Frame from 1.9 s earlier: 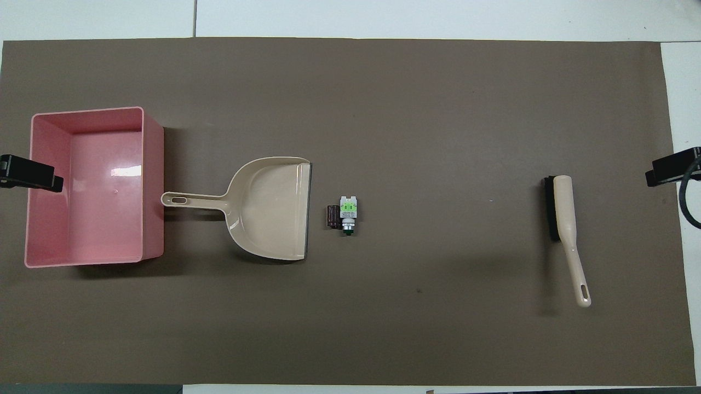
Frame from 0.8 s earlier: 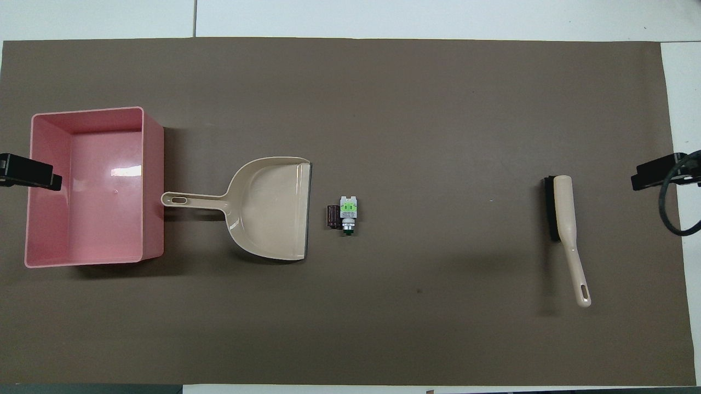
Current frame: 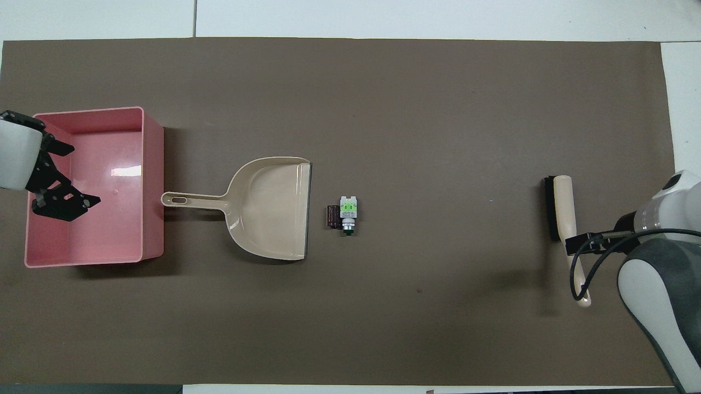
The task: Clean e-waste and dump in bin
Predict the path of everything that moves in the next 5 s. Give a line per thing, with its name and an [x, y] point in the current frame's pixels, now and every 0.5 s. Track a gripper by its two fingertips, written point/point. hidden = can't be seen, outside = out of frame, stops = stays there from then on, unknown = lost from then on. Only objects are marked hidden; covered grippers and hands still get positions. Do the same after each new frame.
beige dustpan: [256, 207] [256, 207] [256, 207] [256, 207] [256, 207] [256, 207] [256, 207] [255, 205] [250, 194] [261, 208] [269, 219]
beige hand brush with black bristles: [566, 232] [566, 232] [566, 232] [566, 232] [566, 232] [567, 232] [566, 230] [545, 217] [470, 222] [443, 225] [413, 231]
robot's left gripper: [89, 199]/[64, 152] [143, 204]/[134, 157] [193, 211]/[190, 172] [205, 221]/[202, 183] [210, 224]/[205, 189] [214, 222]/[209, 188] [214, 219]/[209, 187] [214, 216]/[211, 191] [208, 201]/[207, 187] [216, 209]/[217, 194] [222, 219]/[224, 204]
robot's right gripper: [619, 246]/[572, 249] [604, 255]/[562, 256] [594, 265]/[557, 266] [590, 267]/[562, 269] [591, 267]/[565, 268] [583, 267]/[570, 268] [582, 265]/[571, 266] [574, 250]/[562, 253] [489, 263]/[477, 266] [463, 263]/[451, 265] [430, 270]/[418, 272]

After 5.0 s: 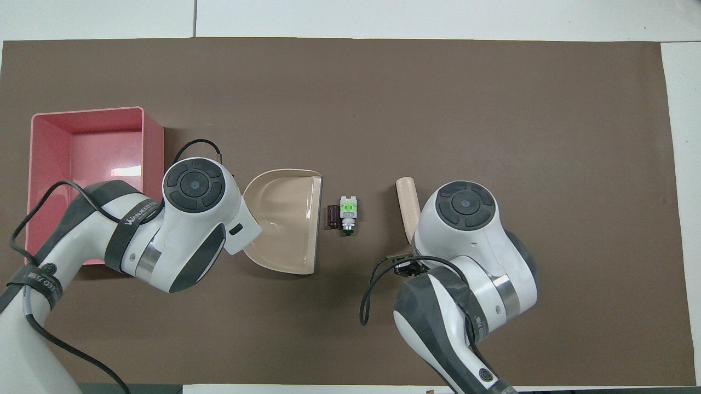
beige dustpan: [269, 219] [269, 223] [269, 224] [269, 224] [269, 224] [269, 224] [269, 224] [269, 222] [268, 215] [248, 205] [175, 189]
beige hand brush with black bristles: [414, 231] [393, 228] [376, 227] [359, 233] [342, 230] [327, 232] [315, 231] [324, 233] [409, 203] [505, 196] [555, 203]
dark cylindrical capacitor: [333, 217] [333, 217] [333, 217] [330, 217] [312, 218] [295, 218] [288, 218] [280, 214] [272, 208] [243, 199] [168, 186]
white and green push-button switch: [348, 214] [348, 214] [348, 214] [345, 214] [326, 213] [311, 212] [303, 211] [301, 208] [299, 202] [286, 192] [216, 174]
robot's left gripper: [222, 219]/[224, 204] [221, 223]/[223, 209] [221, 224]/[223, 209] [221, 224]/[223, 210] [221, 224]/[223, 210] [221, 224]/[223, 209] [221, 223]/[223, 209] [223, 221]/[225, 207] [221, 217]/[222, 202] [213, 210]/[214, 194] [130, 195]/[131, 178]
robot's right gripper: [431, 270]/[419, 272] [409, 265]/[399, 266] [388, 264]/[377, 265] [371, 273]/[360, 273] [350, 269]/[339, 269] [330, 274]/[319, 273] [317, 273]/[305, 272] [323, 277]/[312, 276] [414, 242]/[402, 243] [527, 234]/[515, 235] [577, 239]/[565, 239]

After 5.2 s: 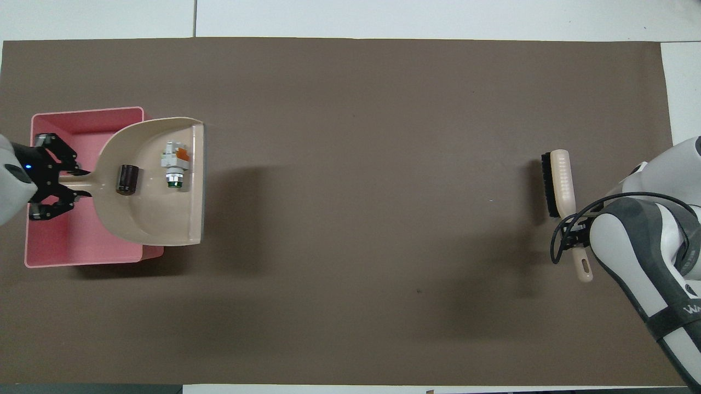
beige dustpan: [134, 182] [40, 183] [19, 190] [21, 190] [10, 189] [59, 184] [188, 201] [247, 207] [256, 205] [259, 209] [258, 211]
dark cylindrical capacitor: [128, 180] [34, 183] [39, 187] [112, 178] [135, 173] hidden hidden hidden [136, 172] stops
white and green push-button switch: [175, 164] [80, 163] [63, 174] [117, 166] [131, 150] hidden [130, 146] stops
robot's left gripper: [84, 192]/[84, 175] outside outside outside outside outside [134, 201]/[136, 185] [202, 210]/[203, 195] [211, 206]/[212, 191] stops
robot's right gripper: [578, 244]/[566, 244] [581, 248]/[570, 248] [582, 247]/[571, 247] [582, 248]/[570, 248] [593, 245]/[564, 245] [615, 227]/[571, 227] [643, 196]/[594, 197] [700, 183]/[640, 184] outside/[676, 172] outside/[662, 169] outside/[659, 166]

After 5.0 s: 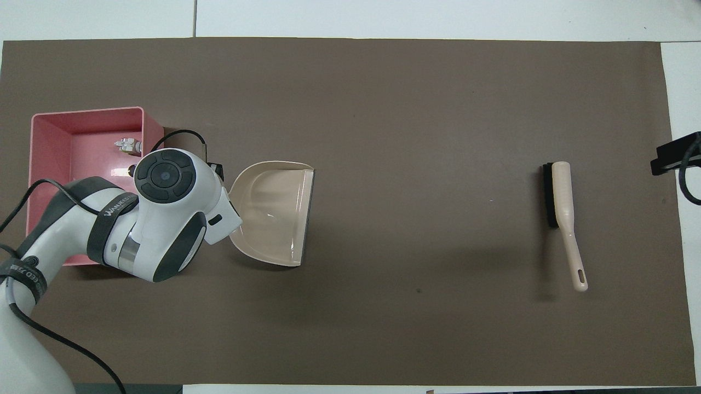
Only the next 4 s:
robot's left gripper: [212, 208]/[214, 193] [212, 213]/[213, 199] [210, 220]/[206, 186] [159, 232]/[128, 197] [136, 205]/[88, 197] [57, 177]/outside [31, 179]/outside [37, 179]/outside [38, 178]/outside

